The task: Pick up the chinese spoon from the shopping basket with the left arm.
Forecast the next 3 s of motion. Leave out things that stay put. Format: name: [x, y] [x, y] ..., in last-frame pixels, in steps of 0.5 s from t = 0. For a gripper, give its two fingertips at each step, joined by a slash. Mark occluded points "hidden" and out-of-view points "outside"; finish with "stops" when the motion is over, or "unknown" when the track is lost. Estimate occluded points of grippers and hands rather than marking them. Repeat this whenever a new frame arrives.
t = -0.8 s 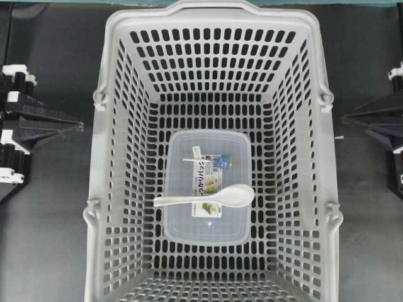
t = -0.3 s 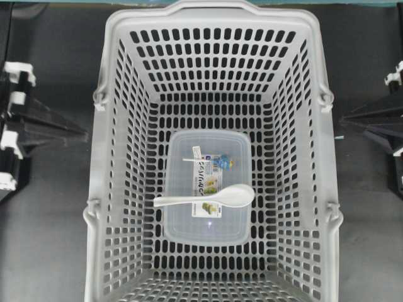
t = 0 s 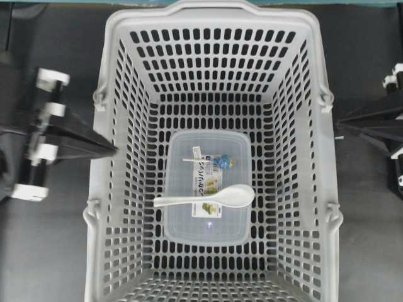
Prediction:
white chinese spoon: [209, 198] [209, 198] [209, 198] hidden hidden [217, 196] [221, 193]
robot's left gripper: [119, 149]/[118, 154] [165, 151]/[159, 195] [200, 181]/[193, 226] [202, 185]/[197, 227] [203, 196]/[202, 205] [210, 191]/[210, 202] [214, 184]/[213, 196]
robot's right gripper: [343, 127]/[342, 115] [344, 144]/[340, 99] [344, 144]/[341, 98] [344, 144]/[340, 98] [343, 145]/[340, 100] [344, 145]/[341, 100] [348, 144]/[344, 99]

